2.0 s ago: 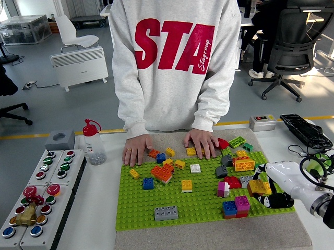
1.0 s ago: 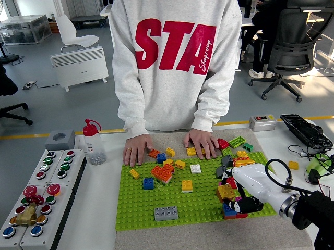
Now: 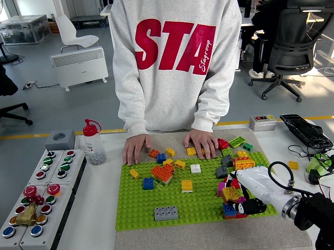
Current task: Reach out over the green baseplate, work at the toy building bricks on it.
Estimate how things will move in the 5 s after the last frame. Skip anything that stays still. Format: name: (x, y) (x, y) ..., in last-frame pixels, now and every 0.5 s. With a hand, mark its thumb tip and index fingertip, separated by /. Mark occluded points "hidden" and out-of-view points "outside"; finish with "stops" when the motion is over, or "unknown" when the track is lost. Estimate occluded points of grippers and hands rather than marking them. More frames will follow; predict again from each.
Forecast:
yellow square brick: (230, 195) (238, 195) (242, 196) (244, 195) stops
small yellow brick: (201, 152) (201, 152) (201, 152) (201, 152) (201, 152) (201, 152) hidden (209, 153) hidden hidden hidden
white five-fingered robot hand: (229, 203)/(228, 186) (236, 202)/(235, 186) (240, 203)/(240, 187) stops

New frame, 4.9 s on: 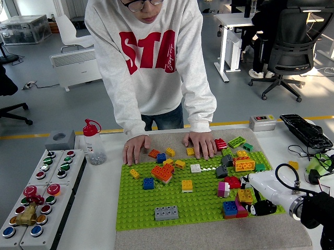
white five-fingered robot hand: (242, 204)/(243, 188) (242, 204)/(242, 187) (242, 206)/(240, 186) (240, 206)/(236, 183) (254, 186)/(252, 161) (258, 182)/(253, 167) (247, 192)/(239, 185) (237, 201)/(227, 195) (240, 204)/(230, 199) (242, 202)/(232, 198) (242, 201)/(233, 198)

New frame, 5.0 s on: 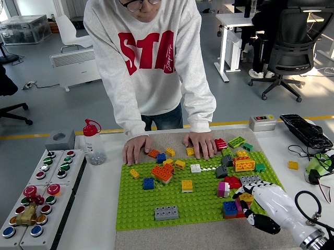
white five-fingered robot hand: (242, 201)/(233, 198) (243, 202)/(234, 199) (243, 202)/(233, 199) (242, 203)/(233, 200) (242, 203)/(233, 200) (243, 202)/(233, 197) (246, 190)/(237, 183) (259, 170)/(251, 164) (270, 154)/(262, 147) (249, 145)/(241, 136) (199, 156)/(196, 136)

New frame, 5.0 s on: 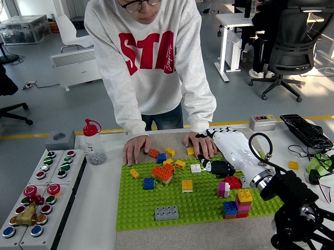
orange and white brick stack: (162, 173) (162, 173) (162, 174) (158, 168) (156, 166) hidden (156, 166) stops
white five-fingered robot hand: (199, 156)/(196, 136) (177, 173)/(174, 154) (175, 187)/(174, 169) (176, 188)/(175, 171) (177, 192)/(176, 174) (180, 194)/(178, 176) (183, 194)/(182, 177) (186, 194)/(186, 179) (188, 193)/(187, 178) (187, 191)/(186, 179) (186, 189)/(186, 178)
left hand of person in sweatshirt: (147, 152)/(137, 163) (155, 153)/(146, 161) (157, 165)/(150, 175) (156, 159)/(147, 167) (165, 161)/(159, 170) (178, 166)/(177, 178) (161, 136)/(159, 147) (140, 124)/(133, 136) (149, 135)/(142, 145) (151, 137)/(145, 147) (151, 137)/(145, 147)

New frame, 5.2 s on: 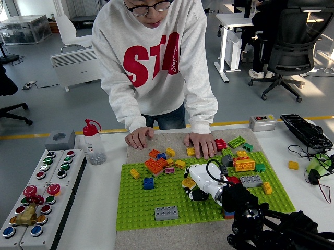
yellow and white brick: (189, 183) (191, 162) (206, 157) (228, 164) (241, 179) (246, 187) (246, 191) (246, 191) (250, 201) (258, 216) (260, 216)
white five-fingered robot hand: (185, 189)/(185, 177) (187, 168)/(187, 156) (204, 162)/(201, 149) (227, 171)/(223, 156) (240, 186)/(235, 171) (245, 193)/(240, 179) (245, 196)/(241, 181) (245, 197)/(241, 182) (246, 197)/(241, 184) (247, 196)/(240, 182) (250, 186)/(243, 171)
right hand of person in sweatshirt: (187, 145)/(198, 158) (187, 145)/(198, 158) (187, 145)/(197, 157) (187, 145)/(196, 154) (187, 145)/(197, 150) (188, 145)/(196, 151) (186, 145)/(196, 151) (185, 146)/(196, 150) (185, 146)/(196, 151) (184, 145)/(196, 151) (211, 155)/(225, 161)

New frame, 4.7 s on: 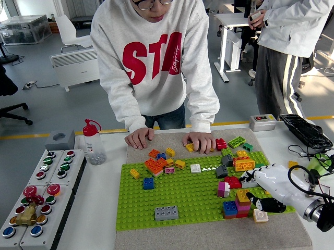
yellow and white brick: (260, 216) (260, 216) (261, 193) (212, 183) (194, 186) stops
white and black switch box: (255, 17) (261, 24) (261, 30) (260, 32) (260, 25) (260, 17) (267, 20) (267, 27) (243, 37) (265, 109) (270, 138)
white five-fingered robot hand: (248, 194)/(240, 180) (252, 181)/(246, 165) (284, 162)/(278, 146) (307, 156)/(300, 147) (314, 162)/(304, 151) (316, 164)/(304, 154) (317, 172)/(308, 158) (318, 180)/(311, 162) outside outside outside
left hand of person in sweatshirt: (151, 139)/(145, 147) (151, 140)/(145, 147) (151, 140)/(145, 148) (151, 140)/(145, 148) (124, 107)/(123, 115) (25, 66)/(23, 72) outside outside outside outside outside
right hand of person in sweatshirt: (184, 145)/(196, 151) (230, 161)/(244, 168) (249, 173)/(261, 178) (215, 179)/(220, 185) (191, 150)/(195, 154) (87, 115)/(91, 119) outside outside outside outside outside
left hand of person in jacket: (254, 14)/(253, 26) (261, 17)/(257, 31) (264, 23)/(258, 38) (262, 23)/(257, 41) (259, 17)/(259, 34) (257, 11)/(259, 27) (265, 13)/(266, 31) (268, 17)/(268, 37) (244, 24)/(242, 48) (229, 40)/(217, 59) (223, 49)/(210, 64)
right hand of person in jacket: (258, 11)/(250, 22) (267, 17)/(258, 29) (267, 25)/(258, 38) (267, 26)/(259, 40) (267, 20)/(261, 33) (267, 12)/(261, 25) (274, 14)/(269, 27) (276, 20)/(271, 32) (252, 29)/(249, 35) (274, 100)/(272, 108) (278, 131)/(278, 136)

